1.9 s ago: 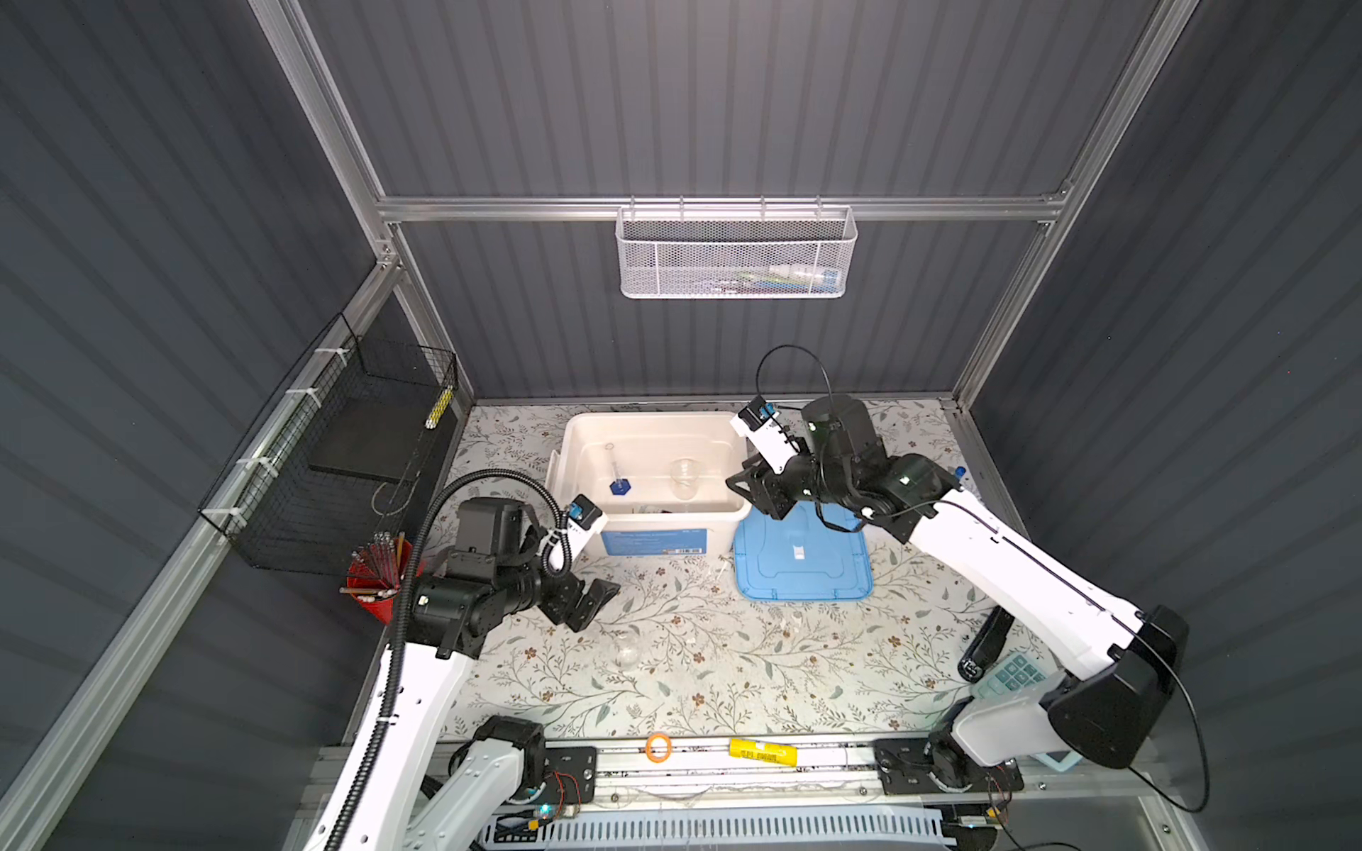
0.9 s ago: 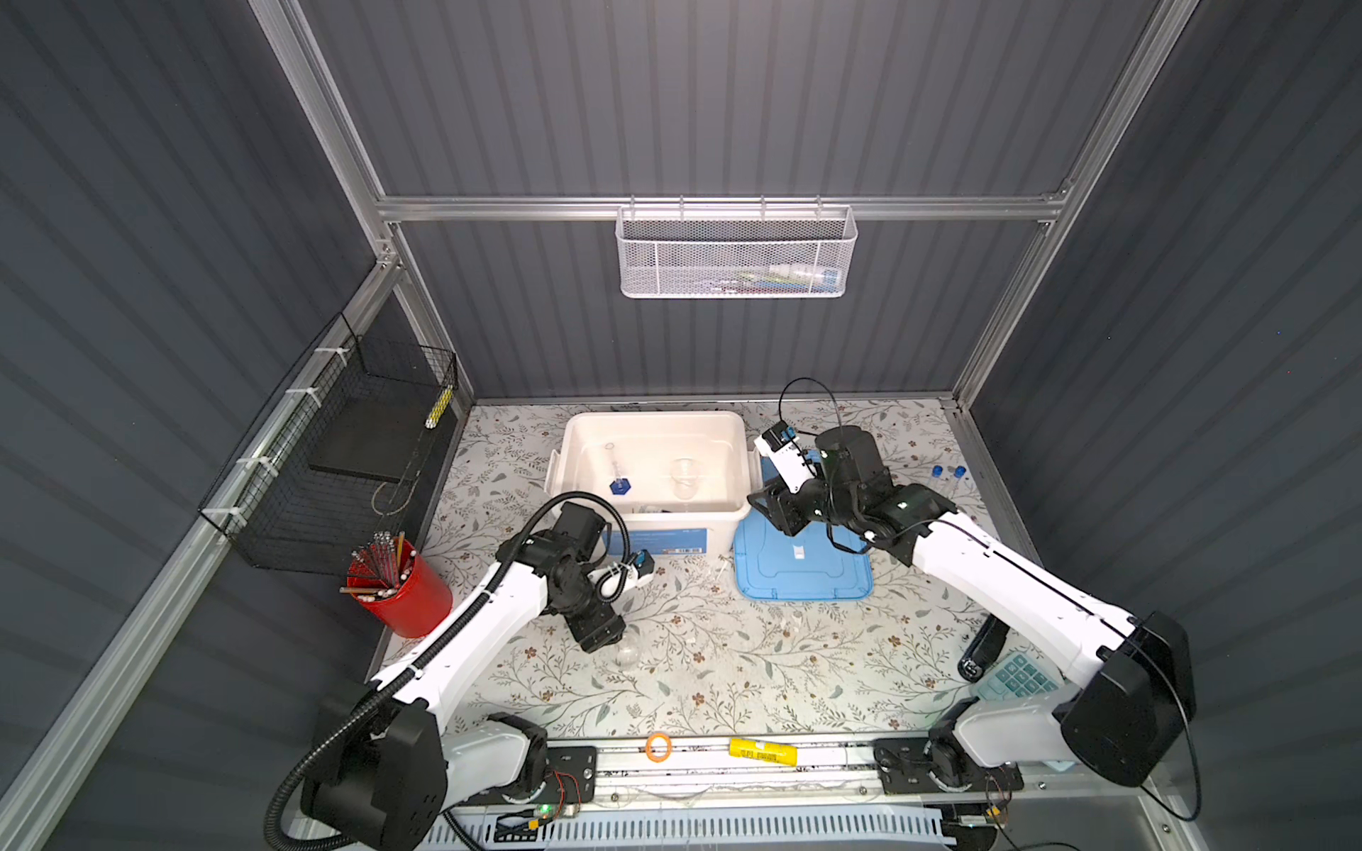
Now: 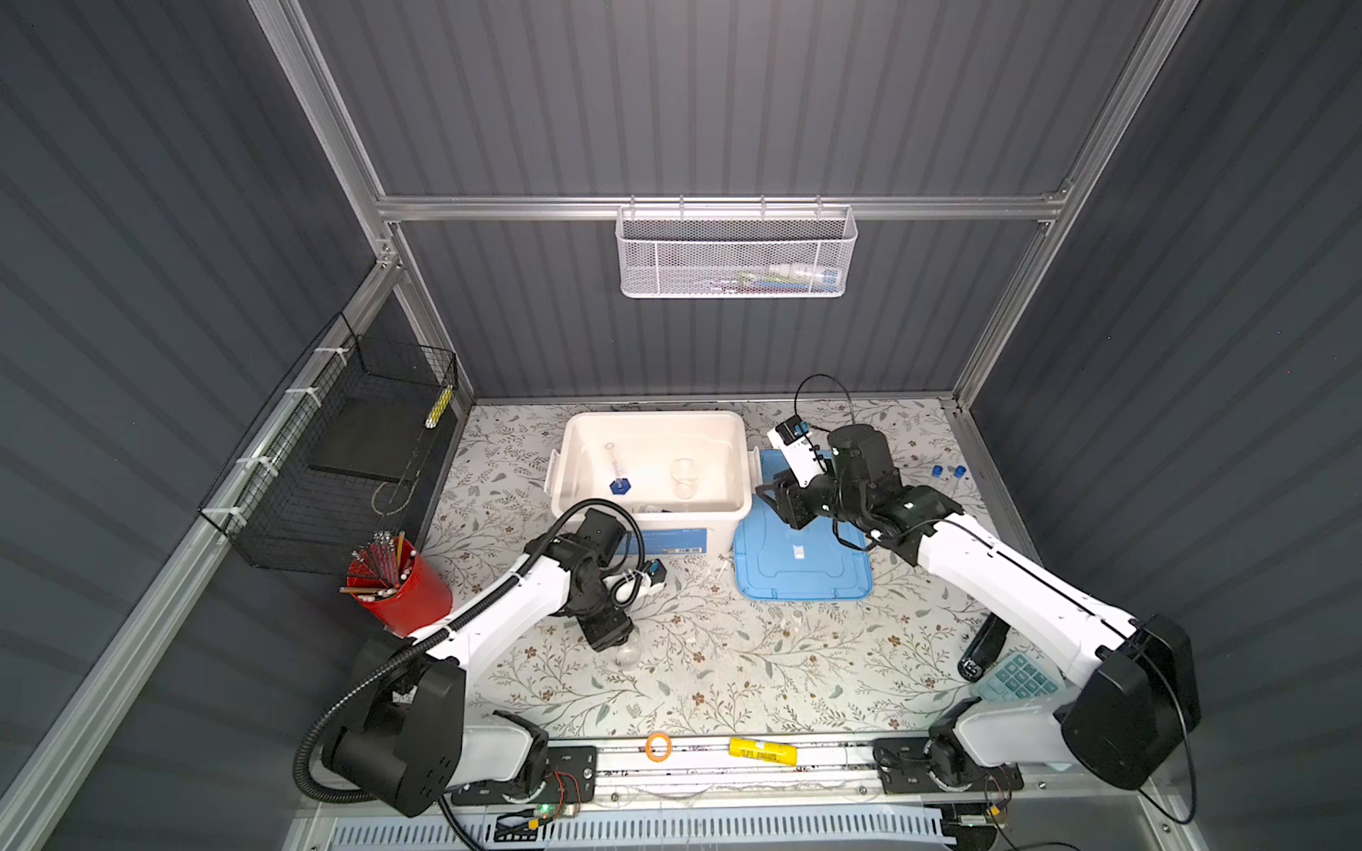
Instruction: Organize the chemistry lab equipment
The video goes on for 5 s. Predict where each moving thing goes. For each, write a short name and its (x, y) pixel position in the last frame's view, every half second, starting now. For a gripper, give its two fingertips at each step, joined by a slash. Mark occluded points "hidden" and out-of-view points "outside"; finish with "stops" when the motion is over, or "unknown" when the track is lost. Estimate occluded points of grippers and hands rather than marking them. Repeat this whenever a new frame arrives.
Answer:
small clear glass flask: (626, 649) (626, 649) (627, 644) (627, 638) (626, 634) hidden hidden (653, 452) (651, 467) (646, 481) (645, 487)
robot's left gripper: (609, 615)/(623, 642) (612, 622)/(622, 643) (621, 627)/(624, 633) (622, 624)/(623, 625) (627, 596)/(628, 597) (631, 512)/(632, 514) (632, 444)/(632, 445) (651, 429)/(652, 429) (644, 452)/(644, 453) (637, 476)/(637, 477) (637, 485)/(637, 485)

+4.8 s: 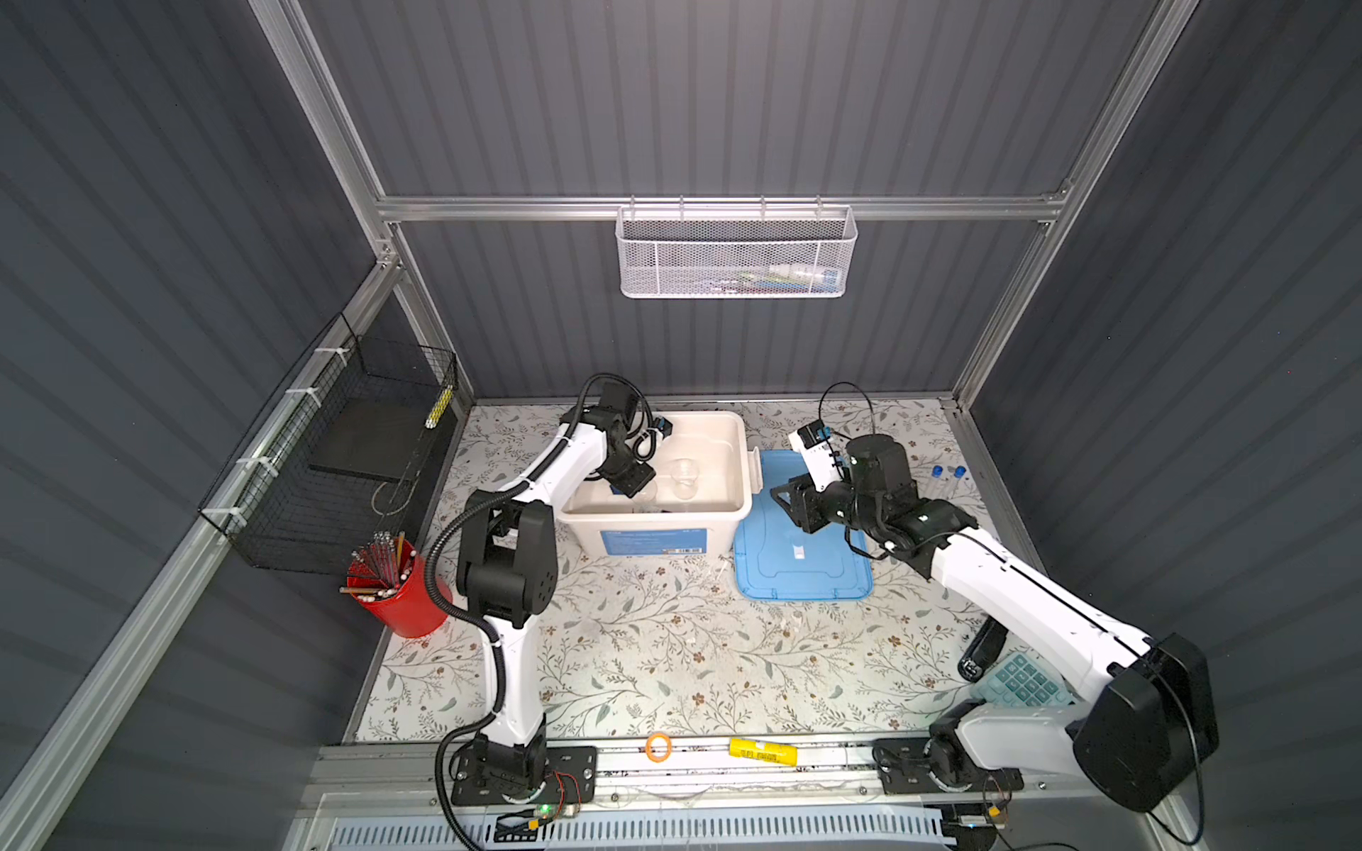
robot's left gripper: (637, 484)/(637, 484) (637, 488)/(638, 488) (637, 489)/(638, 489) (638, 486)/(641, 489) (635, 480)/(646, 490) (631, 457)/(648, 473) (627, 442)/(645, 459) (605, 408)/(640, 436) (578, 411)/(633, 441) stops
robot's right gripper: (772, 492)/(789, 483) (771, 494)/(788, 485) (772, 493)/(789, 484) (773, 492)/(789, 484) (773, 492)/(789, 484) (772, 493)/(789, 484) (775, 492)/(792, 484) (824, 486)/(845, 484) (840, 545)/(861, 547) (848, 568)/(867, 572) (859, 558)/(878, 561)

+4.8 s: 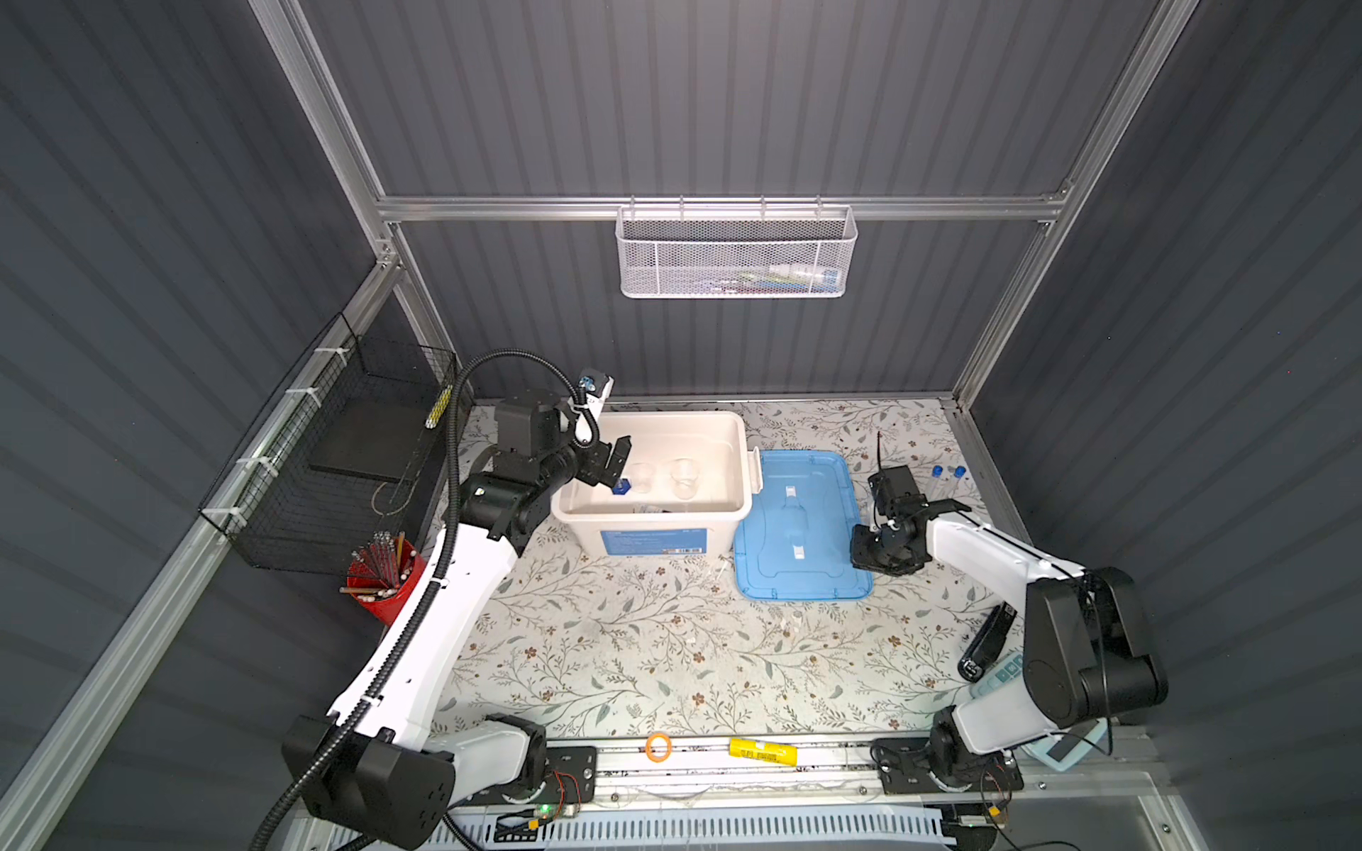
blue plastic lid: (800, 525) (800, 525) (800, 525) (800, 525) (800, 525) (800, 525) (798, 525) (806, 515) (813, 504) (828, 494) (851, 479)
robot's left gripper: (570, 412)/(626, 439) (573, 407)/(629, 434) (571, 398)/(627, 425) (570, 399)/(627, 426) (568, 401)/(625, 428) (567, 401)/(624, 428) (564, 400)/(622, 426) (565, 412)/(621, 440) (566, 421)/(621, 449) (571, 421)/(625, 449) (649, 443)/(694, 471)
robot's right gripper: (853, 560)/(872, 564) (867, 550)/(884, 553) (866, 552)/(879, 554) (862, 549)/(873, 551) (860, 545)/(869, 546) (860, 545)/(864, 545) (863, 547)/(864, 547) (862, 531)/(863, 531) (875, 510)/(876, 510) (889, 485)/(890, 485) (914, 446)/(915, 445)

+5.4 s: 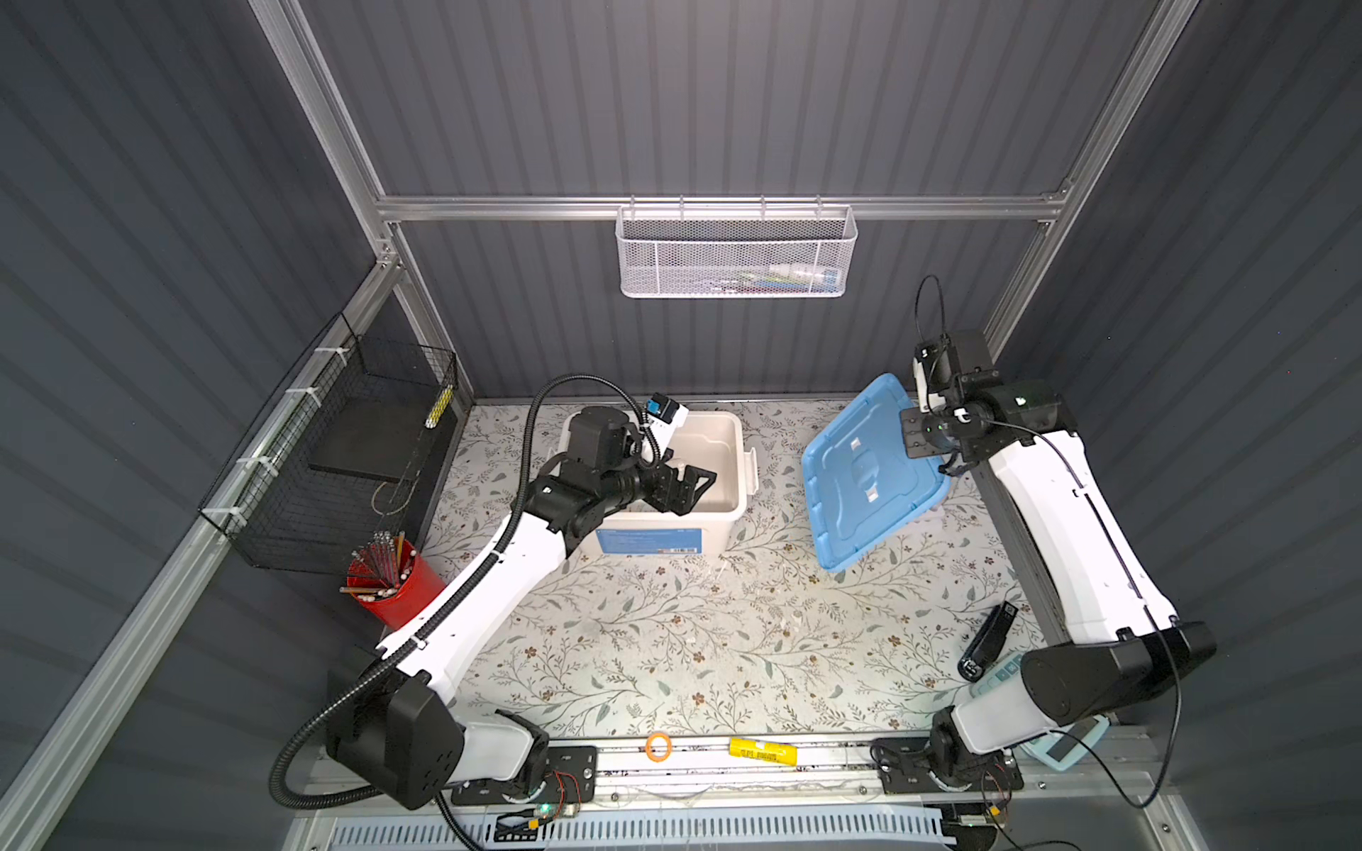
blue plastic lid: (875, 472) (872, 570) (860, 593) (855, 602) (855, 602) (854, 602) (847, 598) (840, 576) (855, 532) (877, 477) (875, 444)
robot's left gripper: (674, 455)/(714, 477) (675, 457)/(716, 481) (674, 454)/(715, 478) (670, 451)/(712, 476) (667, 452)/(710, 478) (665, 443)/(707, 469) (662, 441)/(705, 467) (657, 438)/(701, 464) (654, 443)/(698, 469) (674, 449)/(715, 476) (721, 451)/(752, 478)
robot's right gripper: (928, 432)/(929, 432) (874, 517)/(875, 517) (880, 539)/(906, 538) (891, 560)/(918, 558) (898, 560)/(917, 556) (894, 566)/(906, 564) (895, 564)/(896, 564) (887, 539)/(888, 539) (913, 502)/(914, 502) (959, 436)/(960, 435) (956, 400)/(957, 400)

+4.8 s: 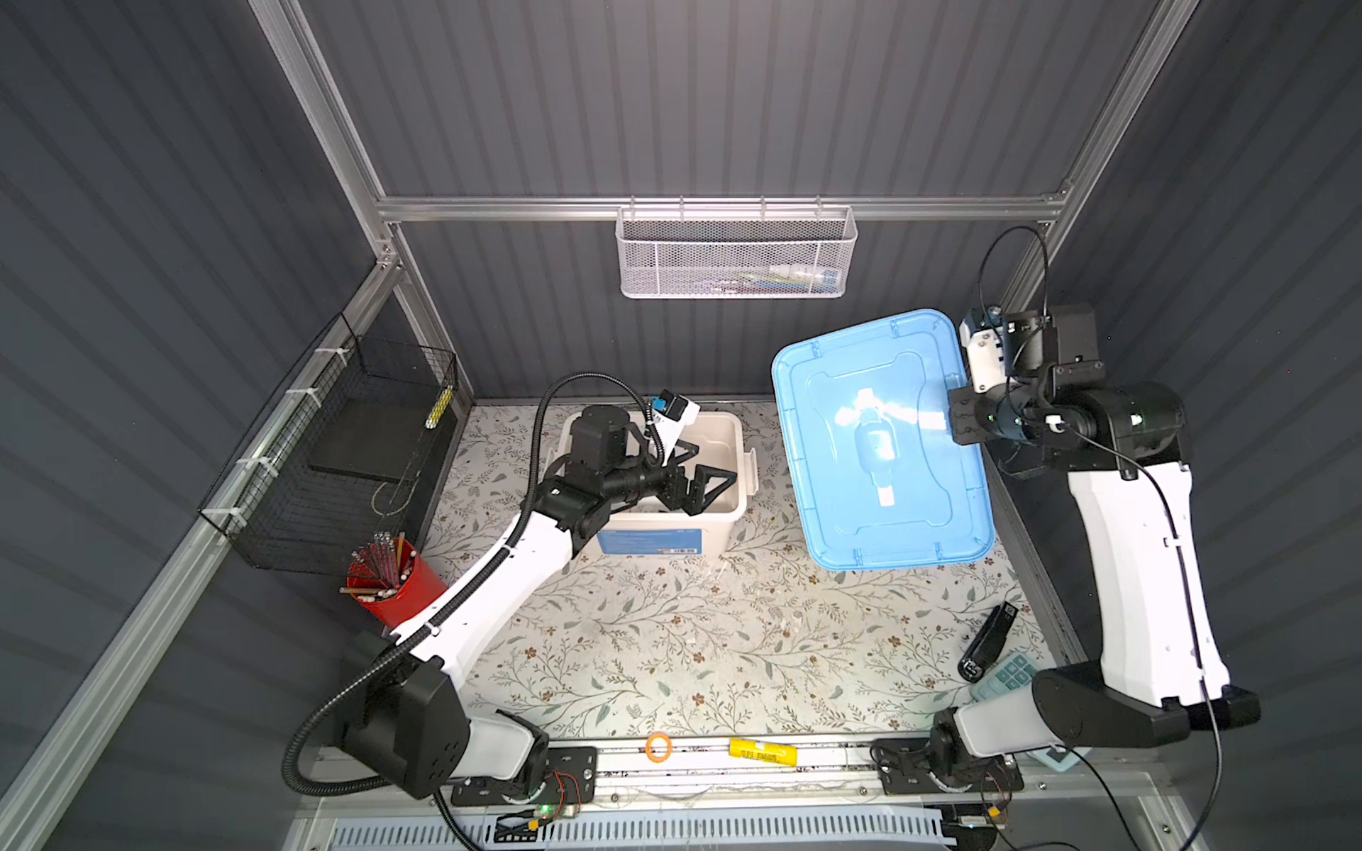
blue plastic lid: (883, 443) (862, 446) (853, 447) (842, 445) (826, 438) (781, 394) (756, 361) (748, 348) (753, 378) (747, 390) (736, 393)
robot's left gripper: (699, 450)/(734, 476) (750, 454)/(777, 480) (777, 443)/(794, 461) (779, 443)/(788, 452) (768, 437)/(776, 446) (720, 398)/(731, 409) (686, 375)/(698, 388) (663, 372)/(673, 386) (687, 386)/(693, 400) (694, 387)/(699, 402) (699, 394)/(702, 409)
robot's right gripper: (967, 404)/(968, 404) (940, 401)/(941, 401) (931, 403)/(932, 403) (921, 404)/(922, 404) (897, 405)/(924, 399) (907, 397)/(952, 392) (855, 371)/(885, 383) (826, 342)/(832, 376) (791, 335)/(794, 376) (787, 346)/(788, 376) (782, 367)/(783, 387)

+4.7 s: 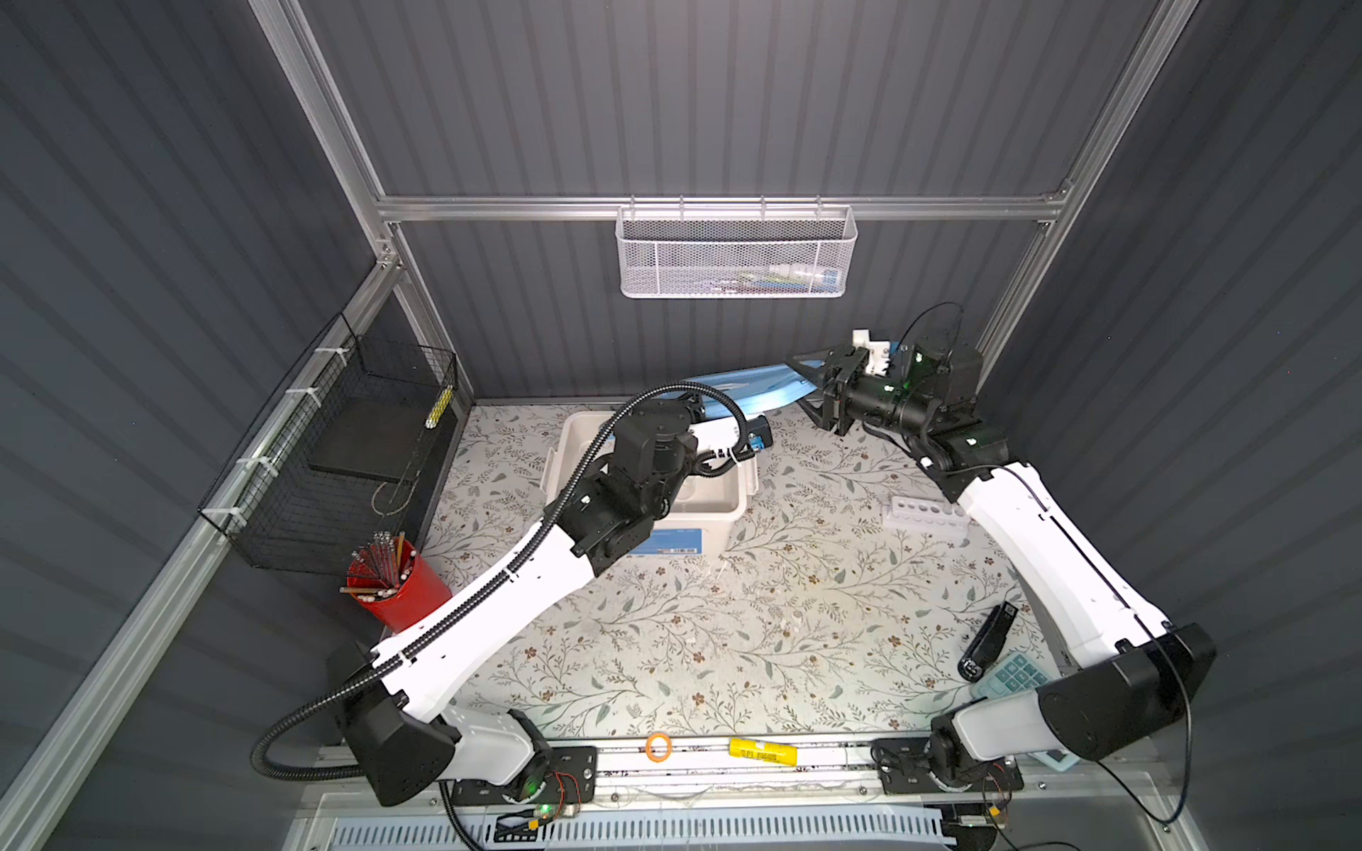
blue plastic lid: (743, 394) (732, 392) (721, 391) (717, 388) (703, 395) (672, 411) (655, 425) (646, 442) (646, 451) stops
robot's left gripper: (697, 392)/(701, 406) (700, 390)/(705, 419) (700, 375)/(715, 435) (703, 378)/(729, 446) (659, 358)/(711, 426) (540, 354)/(601, 378) (539, 366)/(593, 380) (540, 368)/(594, 383) (545, 382)/(597, 396) (596, 412)/(643, 430) (601, 424)/(647, 440)
robot's right gripper: (784, 358)/(785, 385) (781, 369)/(781, 385) (779, 376)/(779, 384) (788, 373)/(789, 380) (768, 376)/(768, 381) (740, 395)/(740, 399) (713, 410)/(713, 413) (708, 422)/(709, 425) (710, 435)/(711, 438) (716, 436)/(716, 439) (723, 438)/(724, 442)

